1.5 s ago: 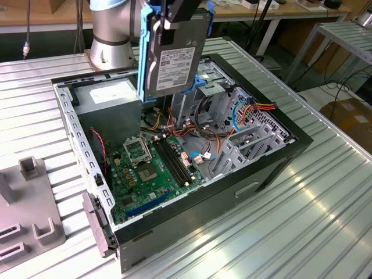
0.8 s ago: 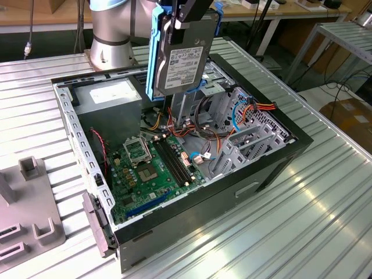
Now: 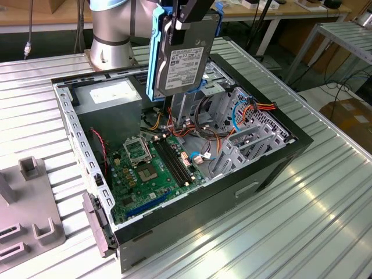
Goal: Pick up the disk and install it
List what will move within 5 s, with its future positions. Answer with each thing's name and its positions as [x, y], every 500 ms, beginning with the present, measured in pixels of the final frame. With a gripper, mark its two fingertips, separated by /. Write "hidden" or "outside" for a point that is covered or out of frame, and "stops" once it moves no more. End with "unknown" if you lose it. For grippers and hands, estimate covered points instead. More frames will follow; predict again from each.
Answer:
hard disk in blue caddy: [183, 50] [184, 51] [186, 53] [187, 54] [188, 56] [190, 58] [192, 59] [196, 60] [202, 58] [205, 58] [206, 58]
gripper: [169, 34]/[178, 43] [170, 35]/[179, 44] [171, 36]/[180, 46] [172, 38]/[182, 47] [174, 39]/[183, 49] [176, 41]/[185, 51] [178, 42]/[187, 52] [183, 42]/[193, 51] [190, 41]/[200, 50] [194, 40]/[204, 50] [194, 40]/[204, 50]

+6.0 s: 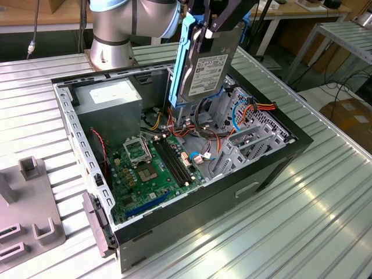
hard disk in blue caddy: [208, 58] [216, 64] [224, 69] [232, 75] [240, 81] [244, 82] [246, 81] [249, 81] [251, 80] [253, 80] [256, 82]
gripper: [196, 42]/[206, 52] [207, 54]/[218, 65] [215, 63]/[226, 73] [225, 64]/[236, 75] [235, 63]/[247, 73] [243, 62]/[254, 72] [244, 62]/[255, 72] [244, 62]/[255, 72] [245, 62]/[256, 72] [247, 61]/[259, 71] [249, 62]/[260, 72]

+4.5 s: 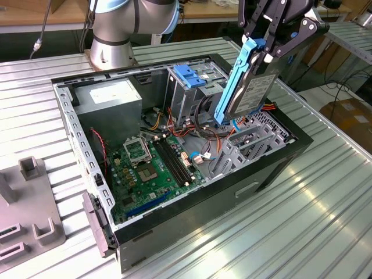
hard disk in blue caddy: [253, 80] [256, 82] [260, 84] [267, 86] [269, 88] stops
gripper: [247, 61]/[259, 71] [249, 62]/[260, 72] [257, 67]/[269, 77] [264, 69]/[275, 79] [266, 70]/[278, 80] stops

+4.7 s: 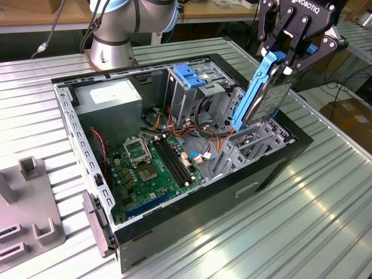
hard disk in blue caddy: [269, 90] [269, 90] [270, 91] [271, 92] [271, 92] [270, 91] [270, 91] [270, 91] [269, 93] [268, 95] [268, 99]
gripper: [265, 71]/[277, 81] [265, 71]/[277, 81] [266, 72]/[277, 82] [268, 74]/[279, 84] [268, 74]/[279, 84] [266, 72]/[278, 82] [266, 72]/[278, 82] [266, 72]/[278, 83] [265, 74]/[276, 85] [265, 77]/[276, 87] [266, 81]/[277, 92]

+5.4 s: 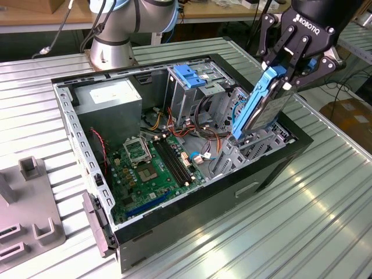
hard disk in blue caddy: [269, 102] [268, 103] [268, 104] [266, 106] [263, 112] [261, 116] [259, 120] [257, 123] [255, 126] [253, 129] [252, 131]
gripper: [265, 85]/[276, 95] [265, 86]/[276, 96] [265, 86]/[276, 97] [263, 90]/[274, 100] [259, 97]/[270, 107] [257, 101]/[267, 112] [254, 105]/[264, 115] [252, 109]/[261, 119] [249, 113]/[259, 123] [247, 117]/[256, 127] [244, 121]/[253, 131]

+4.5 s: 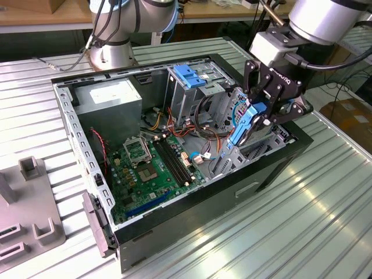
hard disk in blue caddy: [253, 129] [252, 131] [250, 133] [249, 135] [248, 137] [246, 141] [244, 144] [242, 147] stops
gripper: [247, 117]/[256, 127] [244, 121]/[253, 131] [242, 125]/[250, 135] [242, 125]/[250, 135] [240, 123]/[252, 137] [243, 126]/[250, 134] [249, 130]/[249, 130] [249, 130]/[249, 130] [249, 130]/[249, 130] [250, 130]/[250, 130] [252, 129]/[252, 129]

